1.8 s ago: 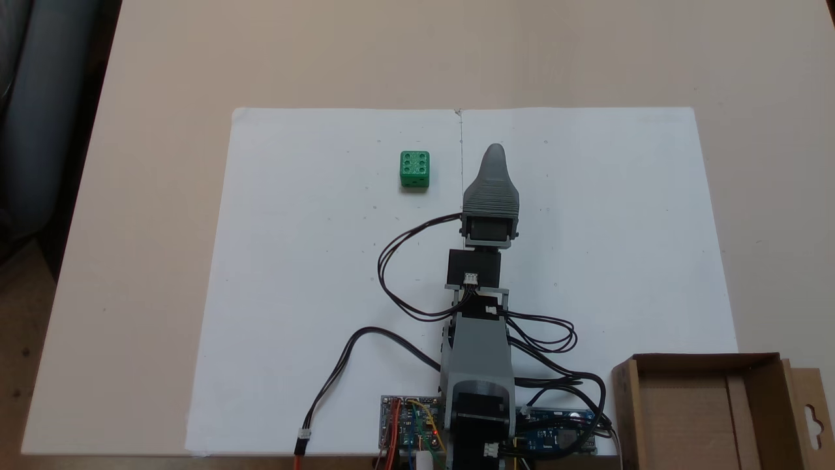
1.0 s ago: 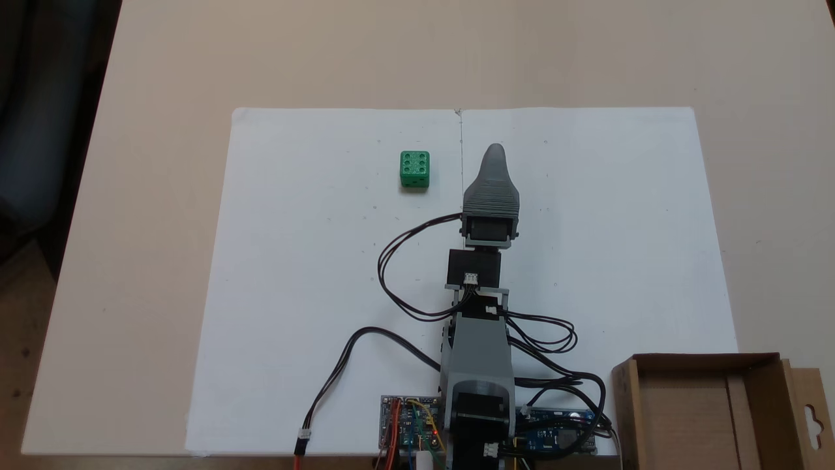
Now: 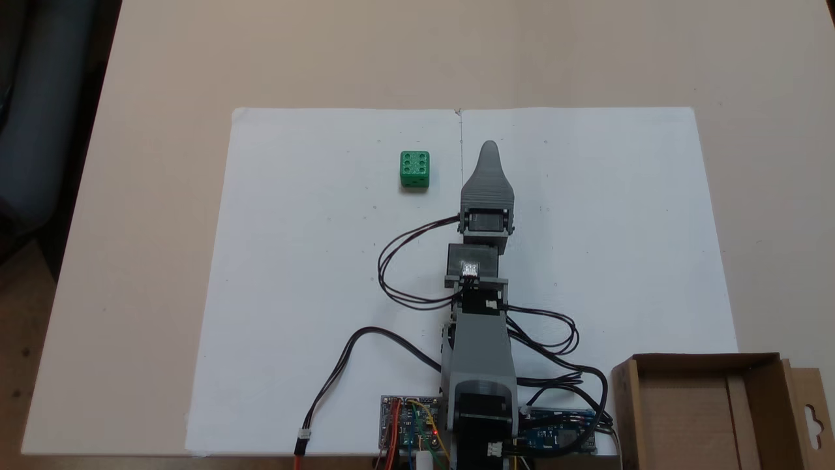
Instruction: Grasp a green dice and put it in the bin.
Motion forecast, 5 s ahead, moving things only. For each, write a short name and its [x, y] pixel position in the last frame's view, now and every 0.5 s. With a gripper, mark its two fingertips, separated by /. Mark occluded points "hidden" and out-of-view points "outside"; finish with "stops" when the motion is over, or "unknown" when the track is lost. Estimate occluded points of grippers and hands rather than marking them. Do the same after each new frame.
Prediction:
gray robot gripper: [489, 142]/[487, 149] [487, 123]/[486, 133] [485, 102]/[484, 120] [487, 146]/[485, 176] [459, 162]/[462, 197] [451, 152]/[455, 188] [443, 142]/[448, 179] [434, 132]/[441, 170] [428, 136]/[436, 174] [421, 139]/[430, 177] [414, 144]/[424, 182]

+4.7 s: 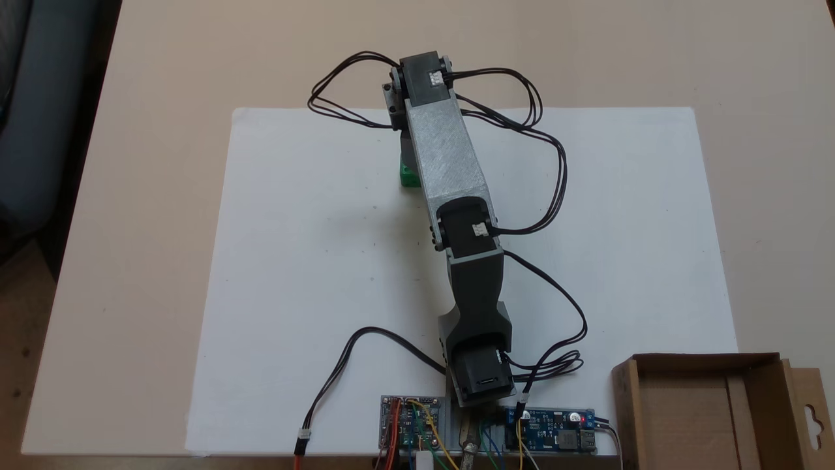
gray robot gripper: [419, 141]/[428, 179] [412, 147]/[422, 184] [406, 151]/[418, 188] [408, 151]/[419, 188] [410, 152]/[420, 188] [411, 154]/[421, 189] [412, 154]/[421, 189] [413, 155]/[422, 189] [414, 157]/[422, 188] stops

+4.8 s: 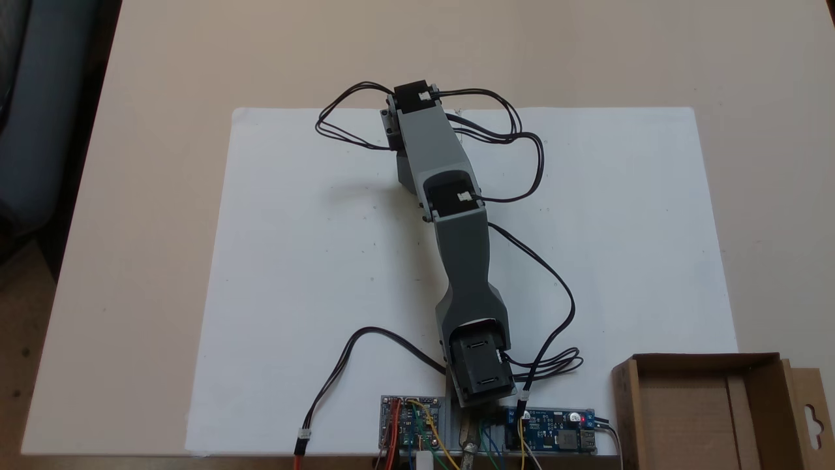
gray robot gripper: [419, 161]/[425, 187] [419, 159]/[425, 185] [423, 159]/[429, 185] [499, 154]/[495, 181] [601, 200]/[584, 221] [715, 306]/[684, 313] [735, 354]/[693, 355] [754, 401]/[701, 397] [717, 292]/[662, 313] [629, 114]/[586, 169] [514, 91]/[504, 138]

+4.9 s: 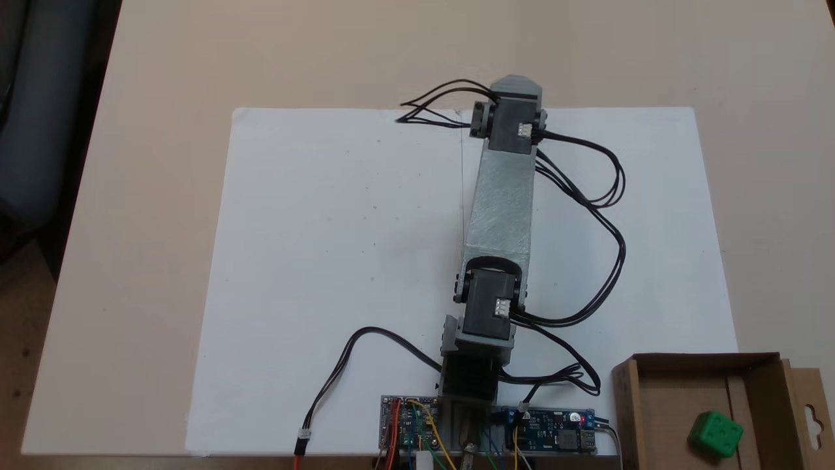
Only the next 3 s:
gray robot gripper: [518, 86]/[508, 137] [497, 108]/[492, 140] [476, 131]/[476, 144] [481, 128]/[480, 137] [480, 144]/[480, 150] stops

